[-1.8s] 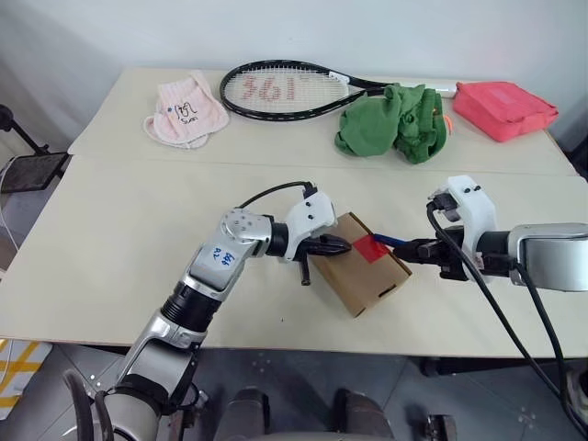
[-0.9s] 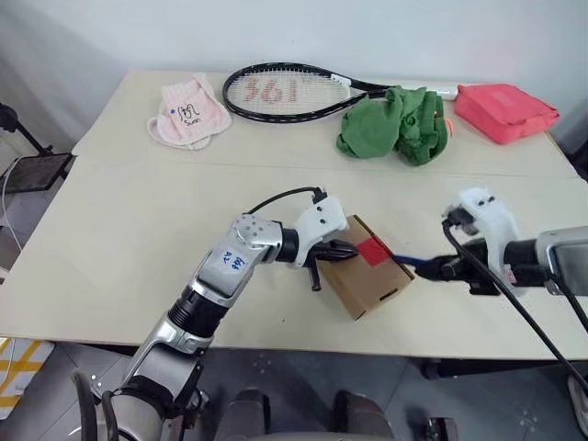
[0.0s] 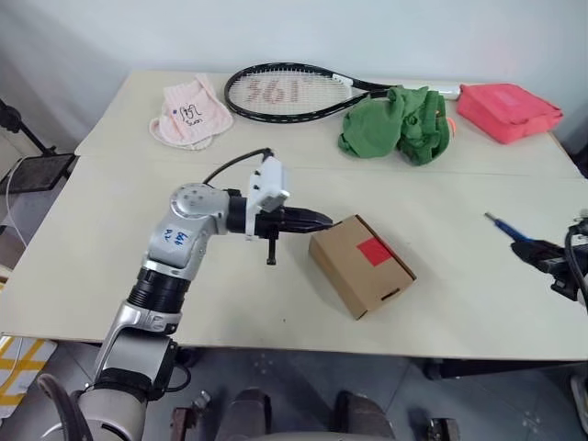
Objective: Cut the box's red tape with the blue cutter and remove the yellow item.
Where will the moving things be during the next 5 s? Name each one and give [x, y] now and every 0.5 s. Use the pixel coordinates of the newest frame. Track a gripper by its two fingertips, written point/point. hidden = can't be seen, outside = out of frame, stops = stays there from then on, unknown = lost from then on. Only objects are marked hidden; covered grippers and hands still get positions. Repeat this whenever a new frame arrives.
cardboard box with red tape: [361, 265] [349, 264] [349, 264] [349, 264] [348, 266] [346, 272] [345, 277] stops
blue cutter: [520, 238] [522, 275] stops
left gripper: [334, 223]/[332, 221] [304, 239]/[302, 237] [269, 251]/[267, 249] [288, 263]/[286, 261] [305, 273]/[303, 272] [308, 284]/[306, 282] [311, 295]/[309, 293] [320, 286]/[318, 284] [332, 275]/[330, 273] [339, 268]/[337, 266] [340, 268]/[339, 266]
right gripper: [511, 246]/[515, 242] [503, 281]/[530, 273] [510, 255]/[538, 238] [425, 257]/[434, 250] [383, 267]/[385, 265] [376, 274]/[378, 272] [369, 282]/[371, 279] [370, 277]/[371, 275] [370, 271]/[371, 269] [368, 268]/[369, 266] [375, 271]/[376, 269]

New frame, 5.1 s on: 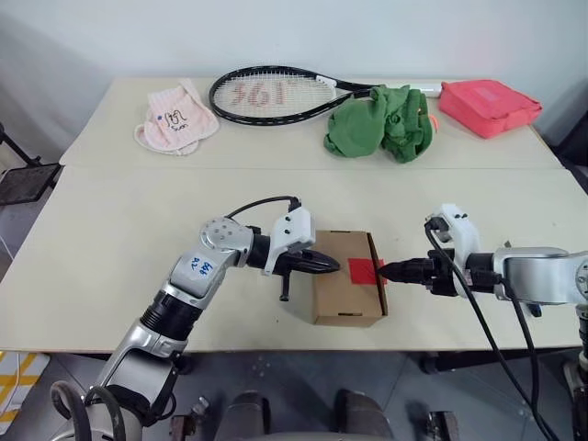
cardboard box with red tape: [349, 278] [349, 278] [352, 280] [355, 280] [359, 280] [352, 278] [352, 278] [352, 278] [366, 272] [384, 260] [389, 255]
blue cutter: [523, 279] [523, 279] [525, 282] [527, 285] [527, 285] [518, 277] [518, 277] [518, 277] [524, 280] [530, 285] [535, 288]
left gripper: [341, 267]/[339, 266] [344, 267]/[342, 266] [346, 272]/[344, 270] [348, 274]/[346, 272] [347, 274]/[345, 272] [339, 270]/[337, 268] [338, 270]/[336, 268] [338, 270]/[336, 268] [343, 263]/[342, 261] [353, 254]/[351, 253] [354, 259]/[352, 257]
right gripper: [377, 272]/[378, 270] [374, 272]/[375, 269] [379, 275]/[379, 272] [390, 279]/[391, 276] [410, 285]/[411, 283] [403, 287]/[404, 285] [379, 276]/[381, 275] [373, 280]/[375, 279] [388, 273]/[390, 272] [410, 256]/[412, 254] [415, 248]/[418, 246]

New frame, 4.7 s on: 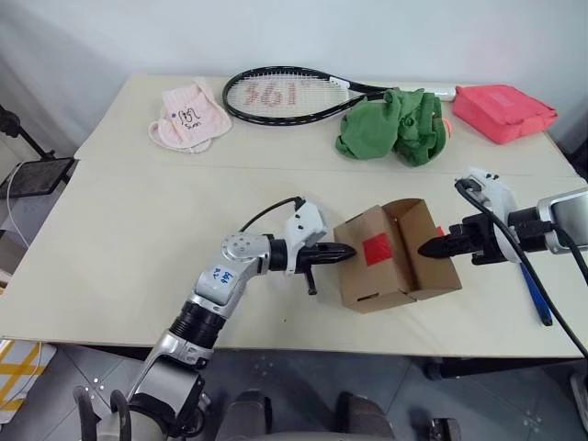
cardboard box with red tape: [390, 257] [388, 254] [386, 251] [385, 248] [387, 246] [386, 241] [383, 239] [381, 239] [377, 241] [372, 244] [371, 245]
blue cutter: [534, 288] [536, 288] [538, 289] [534, 285] [531, 282] [531, 282] [531, 282] [531, 282] [524, 278] stops
left gripper: [356, 253]/[355, 251] [353, 263]/[351, 261] [349, 273]/[347, 271] [330, 275]/[328, 273] [334, 263]/[332, 262] [343, 256]/[341, 254] [337, 256]/[336, 254] [333, 258]/[332, 256] [327, 256]/[325, 254] [307, 261]/[306, 259] [314, 259]/[312, 258]
right gripper: [417, 252]/[420, 250] [414, 245]/[417, 243] [411, 238]/[414, 235] [410, 234]/[413, 232] [411, 234]/[414, 231] [407, 225]/[410, 222] [403, 219]/[406, 216] [402, 218]/[405, 215] [402, 221]/[405, 218] [397, 223]/[400, 220] [396, 222]/[398, 220]

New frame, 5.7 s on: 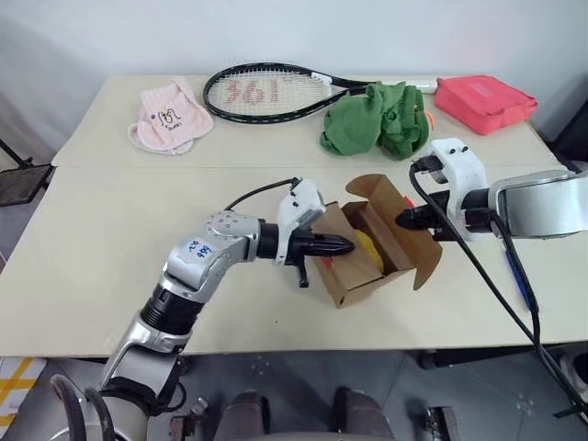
cardboard box with red tape: [371, 243] [363, 248] [353, 254] [355, 252] [359, 249] [362, 248] [360, 247] [362, 245] [364, 246] [353, 246] [343, 248]
blue cutter: [521, 276] [523, 278] [527, 281] [527, 281] [527, 281] [528, 282] [526, 280] [529, 282] [532, 285] [526, 281] hidden
yellow plush toy: [362, 255] [341, 258] [318, 263] [316, 261] [316, 258] [317, 257] [315, 256] [317, 259] [331, 251] [341, 203] [201, 220]
left gripper: [355, 247]/[353, 245] [325, 261]/[323, 260] [295, 277]/[294, 275] [292, 271]/[291, 270] [280, 249]/[278, 247] [235, 255]/[232, 229] [279, 265]/[279, 224] [320, 273]/[326, 242] [329, 258]/[332, 239] [335, 202]/[332, 189] [200, 218]/[193, 211]
right gripper: [395, 220]/[398, 218] [397, 225]/[399, 222] [398, 230]/[400, 227] [389, 242]/[392, 240] [413, 220]/[436, 207] [419, 269]/[435, 222] [417, 277]/[427, 212] [413, 281]/[425, 221] [421, 296]/[438, 241] [432, 285]/[452, 232] [386, 280]/[399, 218]

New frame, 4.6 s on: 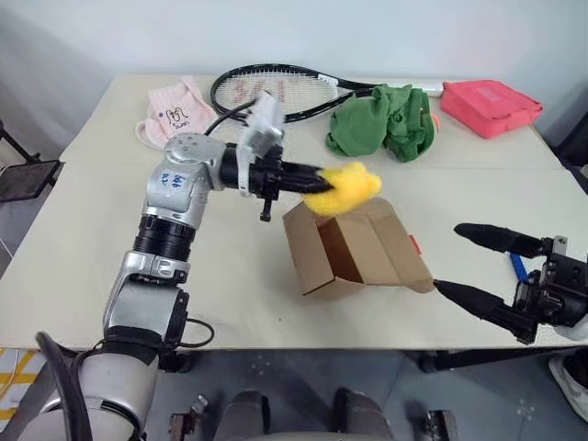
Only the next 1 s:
cardboard box with red tape: [350, 246] [341, 249] [337, 250]
blue cutter: [524, 279] hidden [508, 272]
yellow plush toy: [342, 189] [166, 228] [157, 253]
left gripper: [334, 187]/[331, 175] [166, 225]/[158, 220] [165, 254]/[142, 240]
right gripper: [433, 281]/[453, 229] [375, 280]/[386, 216] [367, 296]/[375, 232]

